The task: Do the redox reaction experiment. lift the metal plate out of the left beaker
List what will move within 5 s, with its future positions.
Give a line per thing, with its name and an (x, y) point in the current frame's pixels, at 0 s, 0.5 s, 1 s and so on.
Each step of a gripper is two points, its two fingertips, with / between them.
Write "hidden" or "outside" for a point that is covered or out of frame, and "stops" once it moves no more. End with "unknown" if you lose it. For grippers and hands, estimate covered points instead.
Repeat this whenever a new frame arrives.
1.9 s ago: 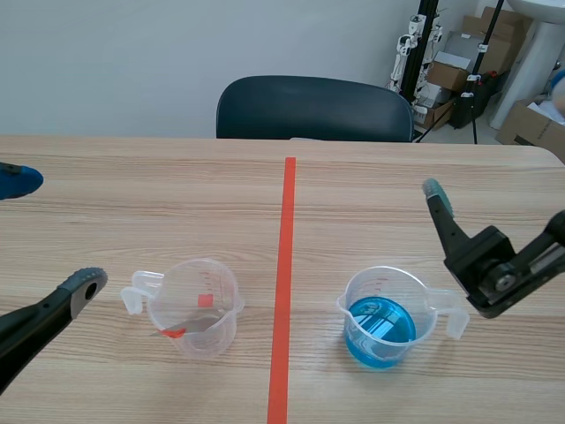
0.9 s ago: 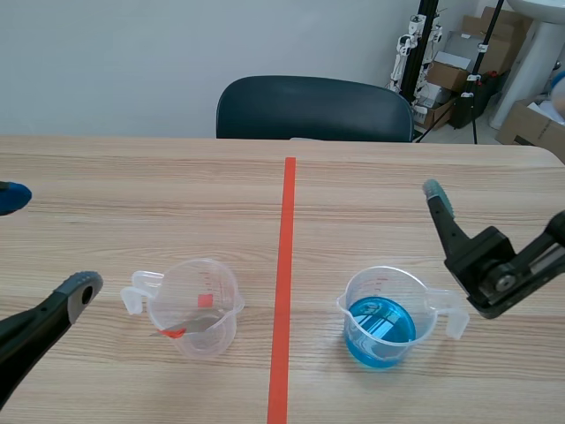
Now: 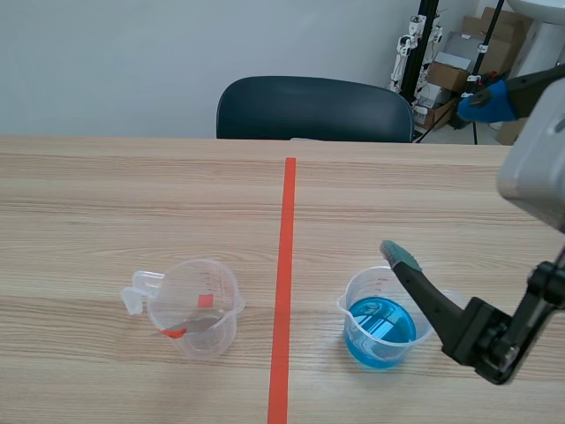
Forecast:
robot's left gripper: outside outside (9, 395)/outside outside (25, 408)/outside (15, 394)/outside stops
robot's right gripper: (396, 239)/(473, 109) (397, 310)/(424, 165) (407, 389)/(403, 219) (423, 362)/(424, 197) (429, 349)/(435, 190) (391, 343)/(399, 197) (337, 354)/(343, 229) (273, 374)/(271, 257) (225, 389)/(214, 261) (172, 376)/(168, 245) (172, 343)/(169, 278)

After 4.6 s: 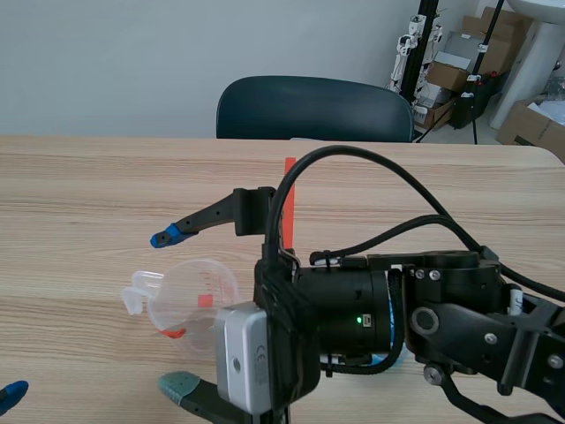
metal plate with orange loop: (188, 328) (188, 328) (188, 328) (188, 328) (186, 332) (188, 315) (189, 297) (190, 283) (192, 282) (185, 269) (177, 229)
robot's left gripper: (15, 394)/outside (15, 394)/outside (15, 394)/outside (15, 394)/outside (15, 394)/outside (15, 394)/outside (15, 394)/outside (13, 393)/outside outside stops
robot's right gripper: (169, 377)/(165, 246) (173, 343)/(171, 279) (173, 346)/(171, 294) (170, 381)/(164, 320) (163, 349)/(162, 336) (157, 317)/(157, 314) (166, 254)/(167, 251) (179, 209)/(181, 207) (183, 205)/(185, 203) (163, 182)/(164, 180) (157, 115)/(159, 113)

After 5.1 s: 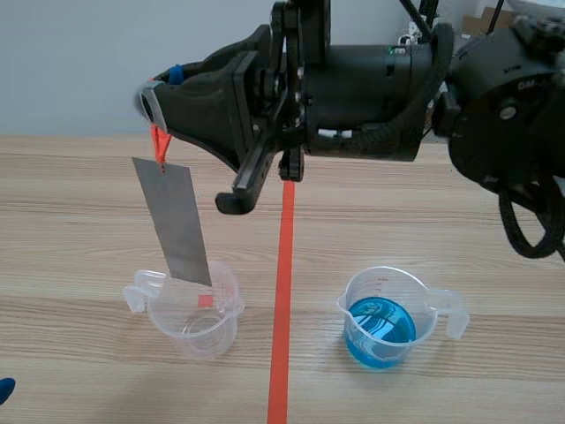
metal plate with orange loop: (175, 220) (170, 181) (182, 162) (168, 166) (154, 170) (151, 171) (151, 174) (151, 179) stops
robot's right gripper: (154, 97)/(156, 95) (143, 26)/(146, 25) (161, 6)/(163, 6) (158, 3)/(160, 2) (129, 4)/(131, 3) (117, 2)/(119, 2) (117, 10)/(119, 10) (118, 15)/(121, 14) stops

